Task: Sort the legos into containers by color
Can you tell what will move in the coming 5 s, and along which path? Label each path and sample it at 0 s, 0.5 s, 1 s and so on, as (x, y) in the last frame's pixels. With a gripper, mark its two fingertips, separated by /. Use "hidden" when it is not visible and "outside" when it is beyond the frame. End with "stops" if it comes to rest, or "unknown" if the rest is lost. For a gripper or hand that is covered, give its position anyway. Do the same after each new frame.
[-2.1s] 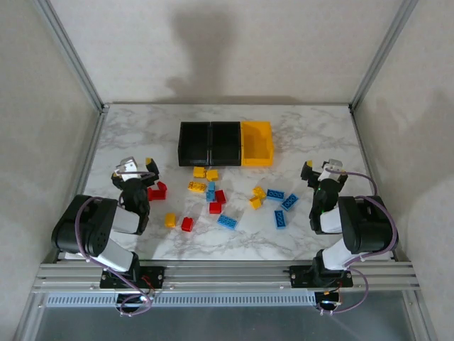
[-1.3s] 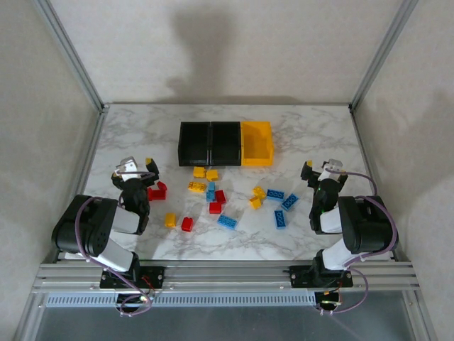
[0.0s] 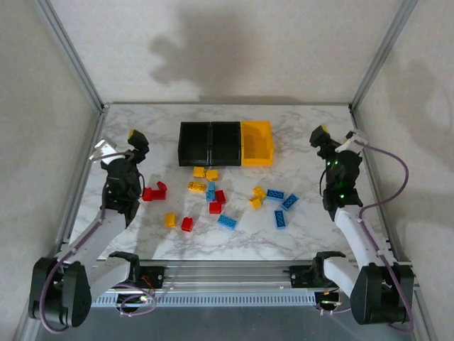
yellow lego brick: (259, 192) (259, 192) (259, 192) (258, 190) (257, 188) (256, 186) hidden hidden (253, 149) stops
robot's left gripper: (113, 147)/(132, 131) (160, 167)/(178, 158) (190, 190)/(205, 186) (197, 204)/(212, 201) (195, 206)/(210, 202) (193, 207)/(208, 203) (198, 196)/(213, 191) (210, 179)/(227, 177) (207, 184)/(224, 181) (206, 185)/(223, 182) (199, 186)/(214, 182)
robot's right gripper: (323, 127)/(344, 139) (307, 150)/(323, 162) (284, 181)/(299, 188) (253, 183)/(268, 182) (250, 190)/(263, 187) (251, 189)/(258, 187) (244, 156)/(251, 155) (252, 141)/(258, 141) (251, 144)/(257, 145) (249, 141)/(259, 143) (253, 143)/(265, 144)

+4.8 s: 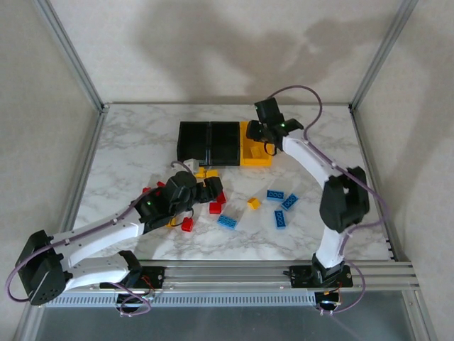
red lego brick: (220, 197) (220, 197) (220, 197) (220, 197) (220, 197) hidden hidden hidden (226, 148) (225, 151) (224, 152)
robot's left gripper: (202, 185)/(219, 181) (195, 190)/(209, 186) (192, 200)/(205, 196) (186, 209)/(199, 203) (184, 209)/(197, 204) (184, 210)/(197, 204) (188, 197)/(202, 191) (190, 184)/(203, 178) (190, 185)/(203, 179) (188, 187)/(201, 181) (185, 188)/(199, 181)
robot's right gripper: (252, 132)/(263, 133) (257, 165)/(269, 166) (248, 180)/(260, 181) (223, 192)/(236, 191) (216, 197)/(227, 196) (223, 196)/(230, 195) (220, 160)/(227, 160) (222, 140)/(228, 140) (222, 144)/(229, 144) stops

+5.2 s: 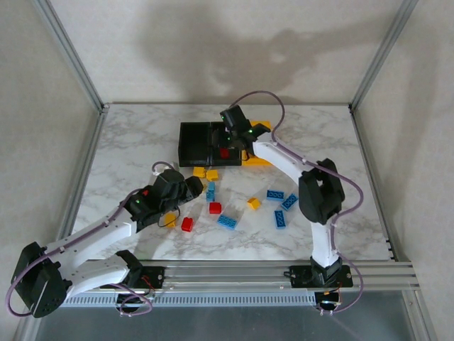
yellow lego brick: (170, 220) (170, 220) (170, 220) hidden hidden hidden hidden hidden hidden hidden (263, 153)
robot's left gripper: (183, 189)/(198, 182) (167, 201)/(184, 194) (162, 207)/(180, 200) (160, 218)/(178, 212) (166, 218)/(171, 216) (188, 190)/(193, 188) (237, 165)/(243, 164) (261, 146)/(266, 145) (260, 150)/(264, 149) (258, 148)/(270, 146) (251, 146)/(264, 144)
robot's right gripper: (218, 140)/(229, 140) (228, 173)/(239, 171) (233, 196)/(242, 194) (233, 197)/(242, 195) (234, 198)/(243, 196) (250, 190)/(260, 191) (271, 193)/(281, 197) (276, 196)/(286, 200) (282, 200)/(291, 205) (282, 201)/(292, 207) (282, 194)/(295, 201)

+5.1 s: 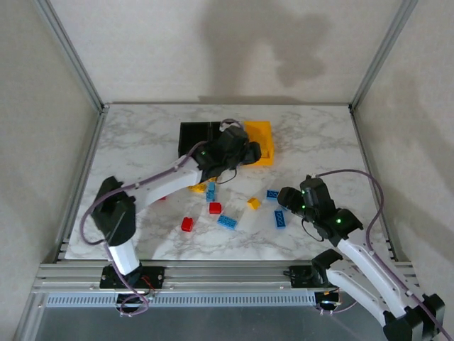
small blue lego brick: (210, 196) hidden hidden hidden hidden hidden hidden hidden (200, 151) stops
robot's left gripper: (243, 152)/(257, 150) (206, 187)/(220, 184) (198, 197)/(215, 193) (200, 198)/(215, 196) (206, 196)/(212, 195) (205, 180)/(211, 178) (190, 149)/(197, 147) (191, 143)/(197, 141) (189, 143)/(199, 141) (186, 145)/(199, 141) (181, 167)/(195, 164)
robot's right gripper: (283, 194)/(296, 201) (280, 195)/(294, 202) (271, 192)/(284, 198) (270, 192)/(283, 198) (265, 193)/(278, 197) (258, 192)/(270, 195) (244, 191)/(256, 193) (244, 191)/(255, 193) (245, 190)/(256, 192) stops

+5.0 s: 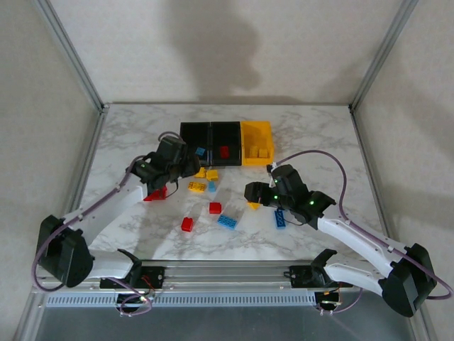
red lego brick: (215, 208) hidden hidden hidden hidden hidden hidden hidden (233, 153) stops
robot's left gripper: (180, 167)/(195, 163) (190, 199)/(207, 196) (205, 207)/(223, 206) (211, 203)/(219, 202) (216, 178)/(225, 177) (222, 149)/(230, 148) (227, 143)/(235, 142) (225, 148)/(236, 146) (224, 145)/(238, 142) (207, 164)/(222, 162) (187, 202)/(201, 198)
robot's right gripper: (246, 191)/(260, 193) (241, 208)/(254, 208) (243, 210)/(257, 210) (245, 212)/(258, 212) (246, 206)/(259, 206) (252, 186)/(265, 189) (253, 185)/(266, 188) (256, 185)/(268, 188) (258, 186)/(272, 190) (257, 189)/(271, 191) (251, 198)/(265, 198)

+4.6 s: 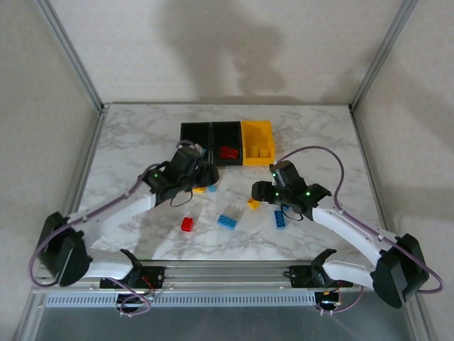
yellow lego brick: (253, 203) (253, 203) hidden hidden hidden hidden (253, 146) stops
robot's left gripper: (201, 175)/(215, 172) (187, 203)/(201, 198) (188, 202)/(202, 198) (194, 198)/(208, 194) (205, 180)/(219, 175) (203, 182)/(217, 177) (202, 183)/(216, 178) (204, 186)/(218, 181) (211, 191)/(227, 187) (214, 210)/(236, 213) (217, 217)/(238, 224)
robot's right gripper: (255, 191)/(270, 192) (250, 199)/(264, 199) (244, 207)/(252, 205) (240, 188)/(247, 187) (258, 149)/(265, 150) (254, 147)/(261, 148) (249, 138)/(260, 140) (257, 137)/(270, 139) (274, 181)/(288, 185) (272, 195)/(286, 198) (273, 194)/(287, 198)

